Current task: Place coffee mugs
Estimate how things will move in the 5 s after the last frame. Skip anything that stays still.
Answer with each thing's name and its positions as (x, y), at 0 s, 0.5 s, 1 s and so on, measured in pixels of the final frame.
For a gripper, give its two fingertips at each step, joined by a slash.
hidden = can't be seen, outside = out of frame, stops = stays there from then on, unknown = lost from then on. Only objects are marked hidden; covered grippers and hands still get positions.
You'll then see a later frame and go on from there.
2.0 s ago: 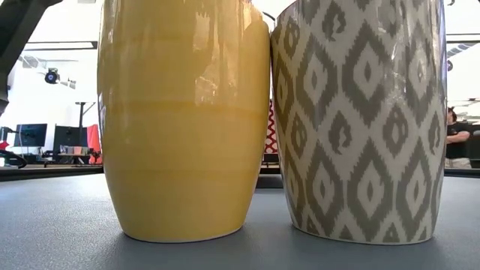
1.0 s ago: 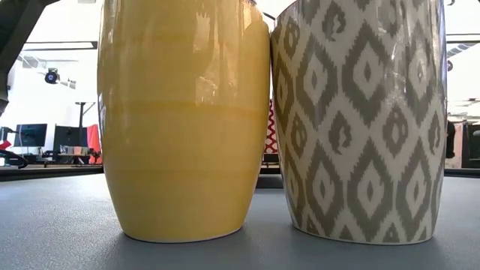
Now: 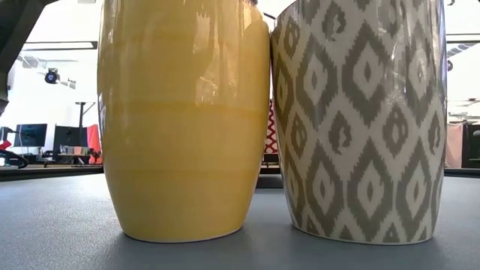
grey diamond-patterned mug: (359, 114) (359, 114) (359, 114) (359, 114) (359, 114) (359, 114) (362, 110) (372, 101) (445, 71) (394, 58) (324, 83)
right gripper: outside outside outside outside outside outside outside outside outside (412, 31)/(407, 30) (328, 65)/(325, 62)

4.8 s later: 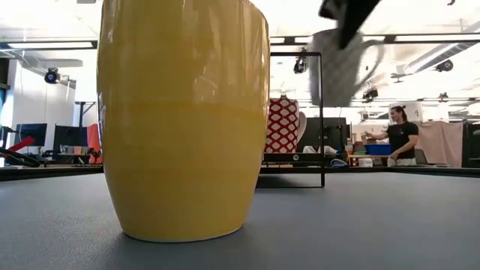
yellow mug: (184, 113) (184, 113) (184, 113) (184, 113) (184, 113) (184, 113) (184, 113) (184, 113) (168, 114) (128, 118) (89, 122)
grey diamond-patterned mug: (340, 67) (301, 106) (289, 112) (286, 117) stops
right gripper: (342, 49)/(340, 47) (306, 88)/(304, 85) (293, 94)/(292, 90) (291, 93)/(288, 90) (297, 73)/(294, 71) (314, 43)/(311, 41) (338, 36)/(335, 34) (354, 43)/(351, 41) (355, 43)/(351, 41) (355, 41)/(352, 39) (355, 39)/(352, 37)

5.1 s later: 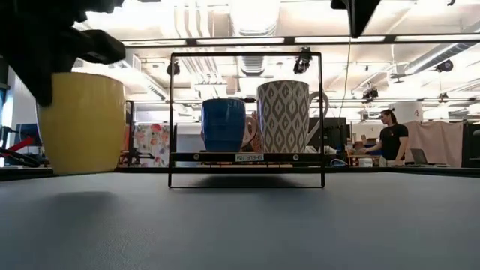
yellow mug: (81, 123) (118, 137) (136, 139) (139, 145) (139, 147) (139, 146) (145, 130) (164, 109) (187, 114) (201, 109) (212, 105)
black metal shelf rack: (247, 121) (247, 121) (247, 121) (247, 121) (247, 121) (247, 121) (247, 121) (249, 121) (255, 121) stops
left gripper: (46, 106)/(53, 103) (106, 123)/(110, 120) (131, 126)/(134, 123) (147, 114)/(149, 109) (129, 108)/(140, 105) (109, 119)/(124, 118) (130, 116)/(136, 114) (154, 93)/(160, 91) (175, 99)/(181, 96) (188, 94)/(194, 91) (196, 90)/(202, 87)
right gripper: (355, 38)/(353, 37) (360, 37)/(358, 36) (372, 58)/(369, 57) (382, 91)/(378, 89) (395, 115)/(390, 113) (401, 124)/(396, 122) (400, 124)/(395, 122) (398, 124)/(393, 123) (397, 126)/(392, 124) (402, 133)/(396, 131) (398, 133)/(393, 131)

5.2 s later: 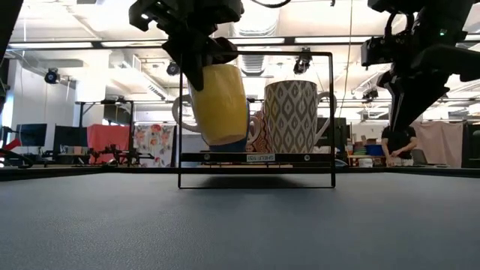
yellow mug: (215, 105) (218, 105) (213, 113) (219, 116) stops
left gripper: (199, 91)/(205, 88) (203, 92)/(209, 89) (199, 100)/(205, 97) (202, 91)/(213, 87) (194, 52)/(202, 46) (165, 31)/(178, 28) (132, 40)/(153, 34) (113, 60)/(141, 46) (113, 80)/(146, 62) (113, 94)/(149, 73) (125, 104)/(146, 92)
right gripper: (396, 133)/(391, 130) (394, 133)/(389, 130) (393, 133)/(388, 130) (392, 133)/(387, 130) (379, 118)/(373, 115) (367, 108)/(362, 103) (365, 100)/(362, 94) (377, 111)/(373, 105) (382, 120)/(378, 115) (382, 120)/(378, 115) (378, 123)/(375, 118)

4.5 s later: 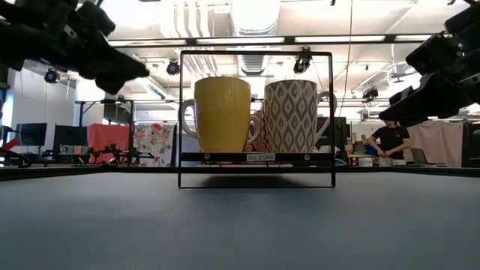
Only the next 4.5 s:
left gripper: (113, 94)/(149, 73) (125, 104)/(146, 92) (137, 115)/(142, 110) (137, 109)/(139, 105) (135, 99)/(136, 96) (132, 88)/(132, 85) (129, 80)/(129, 77) (130, 83)/(130, 81) stops
right gripper: (382, 120)/(378, 115) (378, 123)/(375, 118) (375, 126)/(373, 122) (374, 127)/(372, 122) (374, 127)/(372, 122) (374, 127)/(372, 122) (374, 127)/(372, 122) (374, 127)/(372, 122) (374, 127)/(372, 122) (373, 109)/(370, 105)

